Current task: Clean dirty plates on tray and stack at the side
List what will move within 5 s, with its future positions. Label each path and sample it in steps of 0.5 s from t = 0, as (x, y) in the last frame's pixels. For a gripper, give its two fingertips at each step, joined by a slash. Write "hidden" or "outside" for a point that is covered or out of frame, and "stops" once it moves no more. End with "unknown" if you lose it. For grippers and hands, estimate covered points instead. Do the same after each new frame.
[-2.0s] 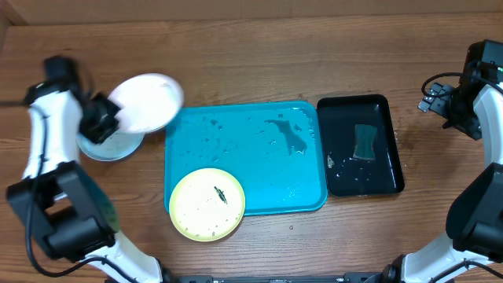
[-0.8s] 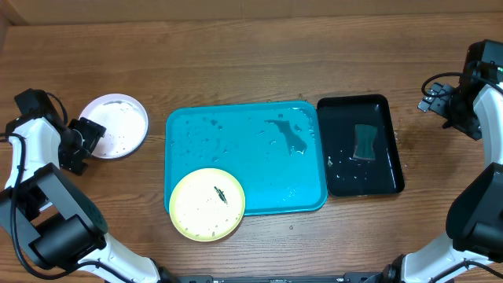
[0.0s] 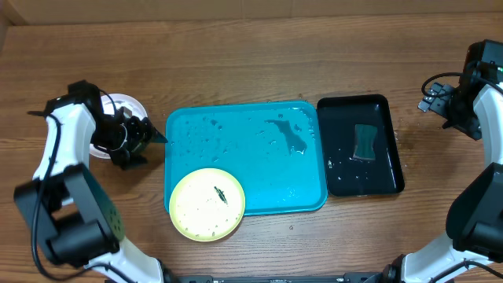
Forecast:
yellow plate: (207, 204) (207, 204) (207, 204) (207, 204) (207, 204) (207, 204) (210, 198) (218, 180) (227, 156) (235, 149) (244, 149)
robot's left gripper: (148, 159)/(166, 140) (156, 163)/(168, 155) (178, 204)/(191, 197) (175, 220)/(192, 213) (166, 217)/(181, 208) (169, 227)/(182, 219) (178, 225)/(178, 224) (189, 193)/(189, 193) (193, 165)/(193, 165) (204, 148)/(205, 148) (209, 153)/(209, 153)

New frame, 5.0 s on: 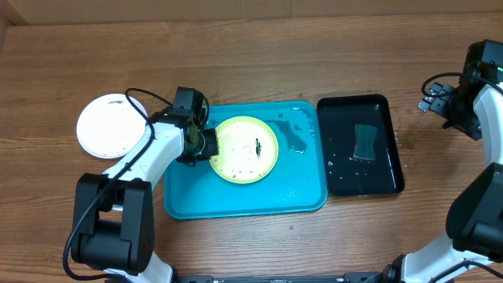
robot's right gripper: (426, 112)/(464, 130) (412, 100)/(446, 120) (380, 122)/(401, 136) (352, 145)/(374, 148) (360, 143)/(378, 144) (358, 145)/(374, 146) (363, 145)/(363, 145) stops

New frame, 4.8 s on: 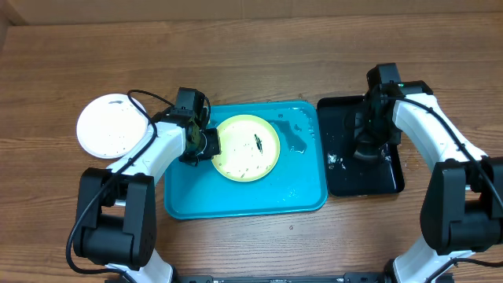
green sponge: (367, 142) (365, 142) (365, 138) (359, 147) (328, 146) (297, 145) (266, 145) (261, 146) (255, 148) (280, 135) (323, 132)
robot's right gripper: (367, 144)/(367, 144) (364, 145)/(364, 145) (363, 139)/(363, 139) (359, 148)/(359, 148) (323, 112)/(323, 112) (259, 140)/(259, 140) (267, 144)/(267, 144) (270, 147)/(270, 147) (256, 149)/(256, 149) (246, 126)/(246, 126) (341, 134)/(341, 134)

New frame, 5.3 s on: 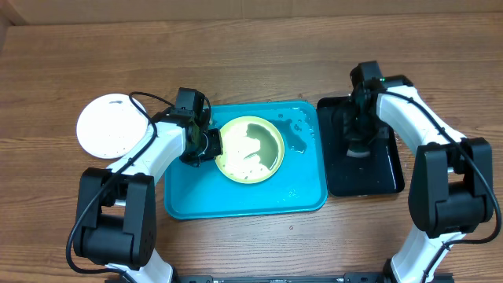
yellow plate: (249, 149) (248, 149) (249, 150) (246, 147) (249, 129) (289, 111) (344, 107) (371, 106) (373, 105) (371, 114) (355, 121)
robot's left gripper: (216, 154)/(216, 154) (212, 154)/(217, 153) (213, 157)/(218, 156) (215, 160)/(216, 160) (206, 126)/(206, 126) (248, 107)/(248, 107) (307, 104)/(307, 104) (346, 100)/(347, 100) (350, 97)/(350, 97) (344, 111)/(344, 111) (325, 116)/(326, 116)
robot's right gripper: (358, 142)/(358, 142) (353, 133)/(374, 134) (408, 112)/(445, 127) (427, 113)/(463, 132) stops

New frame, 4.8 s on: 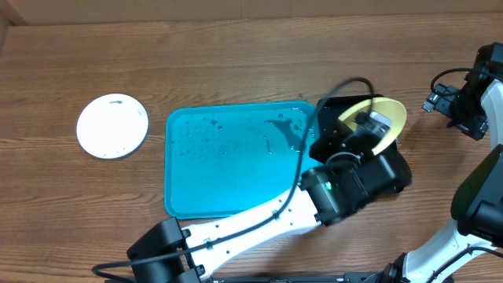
yellow plate: (372, 127) (330, 112) (168, 98) (81, 113) (100, 119) (103, 123) (106, 126) (109, 126) stops
robot's left gripper: (335, 120)/(336, 120) (287, 105)/(287, 105) (133, 103)/(133, 103) (59, 143)/(59, 143) (77, 146)/(77, 146) (84, 152)/(84, 152) (85, 152)/(85, 152) (93, 159)/(109, 137) (141, 120)/(168, 100) (163, 116)/(192, 101) (163, 116)/(192, 101)

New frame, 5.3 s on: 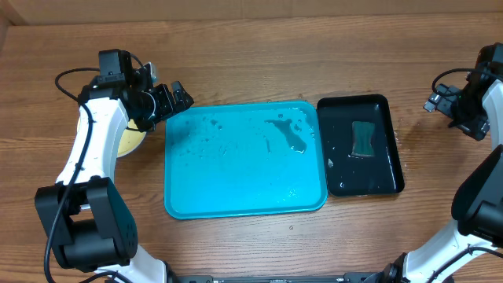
robot's left gripper: (163, 116)/(192, 101) (163, 116)/(192, 101) (161, 116)/(190, 101) (161, 116)/(190, 101) (161, 116)/(190, 101) (161, 116)/(190, 101) (161, 116)/(190, 101) (161, 116)/(190, 101) (160, 116)/(190, 102) (147, 109)/(185, 97) (142, 152)/(182, 144)
robot's right gripper: (428, 113)/(465, 131) (422, 83)/(464, 99) (396, 83)/(453, 86) (441, 135)/outside (384, 151)/(431, 147) (368, 160)/(409, 158) stops

